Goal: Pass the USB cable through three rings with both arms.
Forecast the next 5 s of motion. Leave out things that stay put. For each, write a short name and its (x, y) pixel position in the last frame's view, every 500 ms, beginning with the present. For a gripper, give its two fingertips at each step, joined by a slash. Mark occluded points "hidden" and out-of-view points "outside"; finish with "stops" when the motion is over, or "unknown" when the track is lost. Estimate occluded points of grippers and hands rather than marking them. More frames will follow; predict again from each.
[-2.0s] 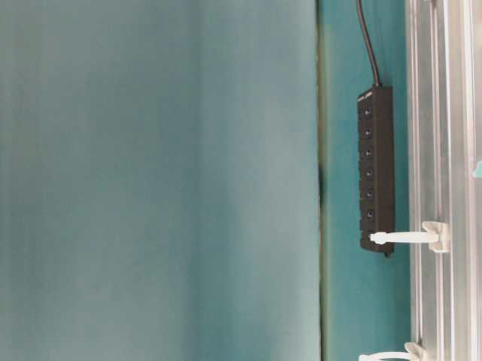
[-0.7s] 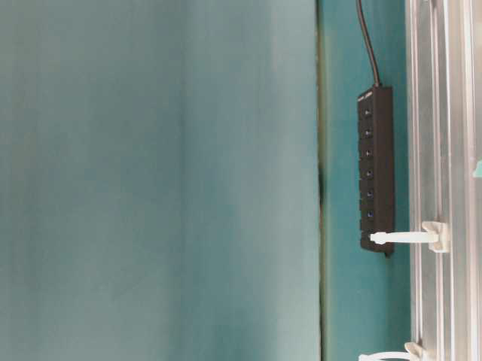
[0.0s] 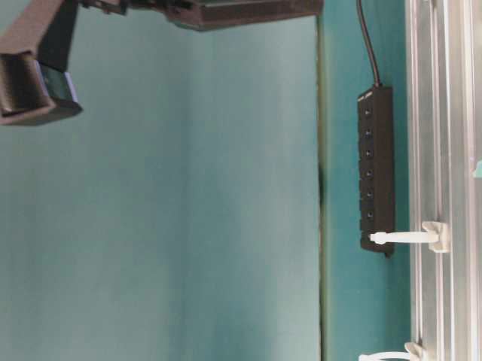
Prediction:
right gripper: (322, 6)/(358, 0) (353, 17)/(399, 0) (396, 56)/(456, 29) (430, 74)/(480, 44) (463, 66)/(477, 55) (450, 69)/(480, 45) (451, 64)/(480, 36) (476, 55)/(480, 25) (480, 60)/(480, 27) (480, 64)/(480, 24) (480, 63)/(480, 29)

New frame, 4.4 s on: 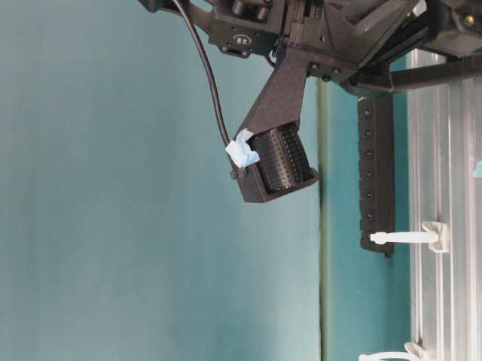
black USB cable: hidden hidden hidden hidden hidden hidden (411, 88) (298, 51) hidden hidden hidden
right gripper: (480, 64)/(480, 23) (480, 63)/(480, 28) (480, 63)/(480, 33) (480, 61)/(480, 43) (480, 59)/(480, 54) (478, 57)/(480, 53) (422, 37)/(427, 33) (305, 1)/(310, 0) outside outside outside

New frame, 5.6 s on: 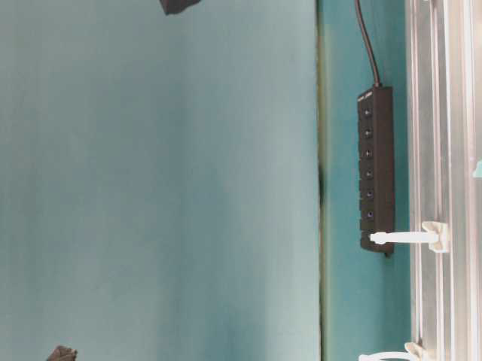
black USB cable: hidden (397, 2) (395, 8) (393, 20) (392, 25) (394, 26) stops
left gripper: (64, 347)/(74, 351) (65, 346)/(75, 350) (75, 321)/(85, 325) (92, 280)/(100, 283) (164, 219)/(168, 223) (271, 146)/(269, 150) (349, 80)/(342, 88) (395, 32)/(375, 56) (421, 15)/(391, 49) (418, 19)/(391, 49) (418, 11)/(393, 40)

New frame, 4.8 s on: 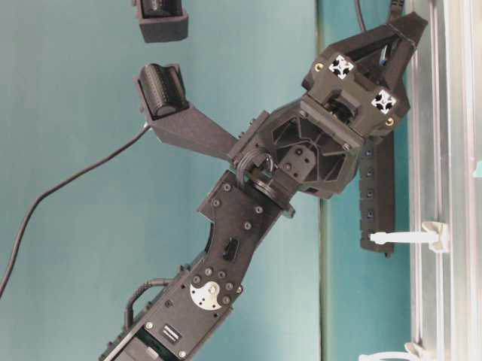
black USB cable: (392, 29) (398, 29) (398, 31) (398, 33) (395, 44) (357, 71) (342, 77) (339, 78) (345, 83) (352, 88) (383, 103)
right gripper: outside outside outside outside outside (330, 15)/(358, 0) (330, 59)/(359, 48) (332, 105)/(360, 98) (344, 110)/(361, 104) (356, 114)/(361, 110) (393, 136)/(397, 133)
left gripper: (422, 17)/(394, 47) (413, 2)/(392, 32) (411, 9)/(397, 27) (410, 15)/(403, 22) (404, 40)/(399, 43) (355, 100)/(350, 101) (335, 119)/(330, 118) (325, 128)/(320, 128) (315, 152)/(308, 155) (304, 177)/(295, 183) (284, 269)/(284, 277)

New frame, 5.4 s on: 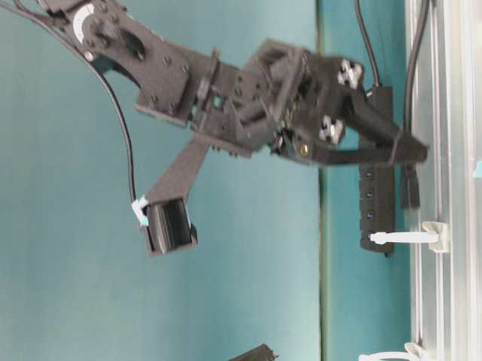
black USB cable: (408, 117) (408, 130) (420, 136) (420, 139) (416, 145) (412, 150) (412, 150) (411, 153) (422, 167) (426, 174) (427, 178)
right gripper: (423, 154)/(427, 152) (420, 189)/(424, 187) (435, 197)/(439, 195) (435, 206)/(439, 204) (425, 217)/(429, 214) (418, 225)/(422, 222) (418, 224)/(422, 221) (415, 217)/(421, 213) (414, 202)/(425, 199) (365, 260)/(375, 256) (349, 289)/(358, 285)
left gripper: (267, 347)/(275, 356) (280, 347)/(288, 355) (298, 333)/(307, 348) (350, 324)/(331, 312) (389, 291)/(366, 286) (420, 263)/(398, 264) (418, 257)/(412, 256) (415, 267)/(409, 265) (403, 313)/(397, 309) (369, 327)/(362, 321) (355, 334)/(348, 327)

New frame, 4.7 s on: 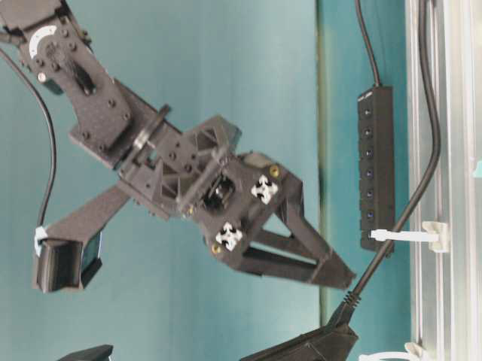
black USB cable: (427, 177) (428, 178) (428, 180) (429, 181) (424, 182) (434, 184) (454, 180) (440, 171) (440, 174) (439, 178) (439, 180)
right gripper: (343, 284)/(353, 280) (353, 293)/(361, 289) (363, 301)/(369, 298) (373, 310)/(377, 307) (356, 308)/(361, 306) (355, 302)/(359, 300) (368, 289)/(372, 288) (390, 285)/(394, 283) (397, 296)/(402, 294) (405, 306)/(409, 304) (410, 312)/(414, 311)
left gripper: (355, 333)/(347, 326) (356, 334)/(348, 328) (357, 336)/(350, 329) (358, 337)/(351, 330) (344, 347)/(337, 319) outside outside outside outside outside outside

